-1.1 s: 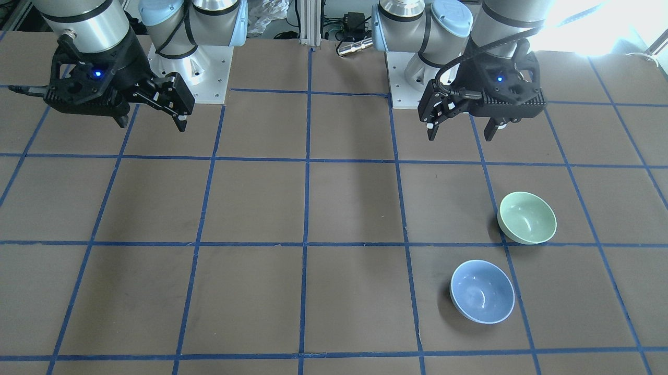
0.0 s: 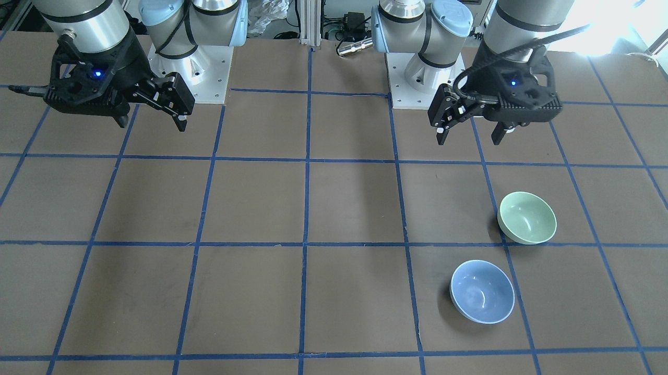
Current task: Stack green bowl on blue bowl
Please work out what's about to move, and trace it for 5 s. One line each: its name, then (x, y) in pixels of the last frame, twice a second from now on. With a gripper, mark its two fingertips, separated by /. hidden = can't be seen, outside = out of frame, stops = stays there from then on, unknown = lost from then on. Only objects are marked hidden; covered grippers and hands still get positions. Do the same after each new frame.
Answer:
green bowl: (527, 218) (527, 218) (527, 218) (527, 218) (527, 218) (527, 218) (525, 218) (529, 218) (539, 226) (516, 255) (498, 276)
robot's left gripper: (510, 147)/(460, 149) (566, 169)/(519, 171) (591, 201)/(550, 202) (589, 215)/(553, 215) (572, 215)/(539, 214) (565, 220)/(533, 219) (554, 222)/(536, 221) (549, 221)/(547, 221) (567, 228)/(565, 228) (536, 259)/(535, 259) (523, 281)/(522, 280)

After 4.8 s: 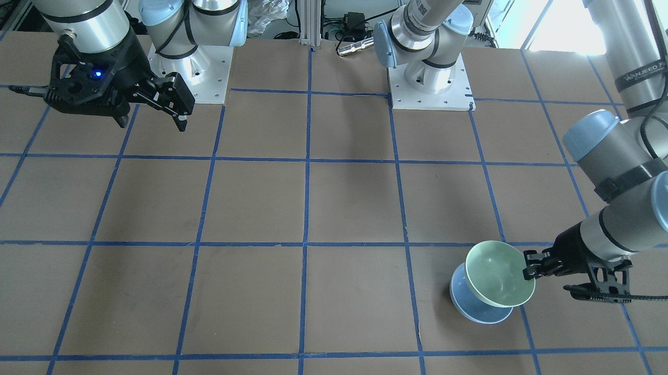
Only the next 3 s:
green bowl: (500, 274) (494, 280) (489, 286) stops
robot's left gripper: (526, 276)/(524, 275) (520, 286)/(518, 286) (518, 287)/(512, 287) (532, 282)/(500, 281) (508, 216)/(467, 213) (497, 157)/(454, 153) (497, 151)/(450, 151)

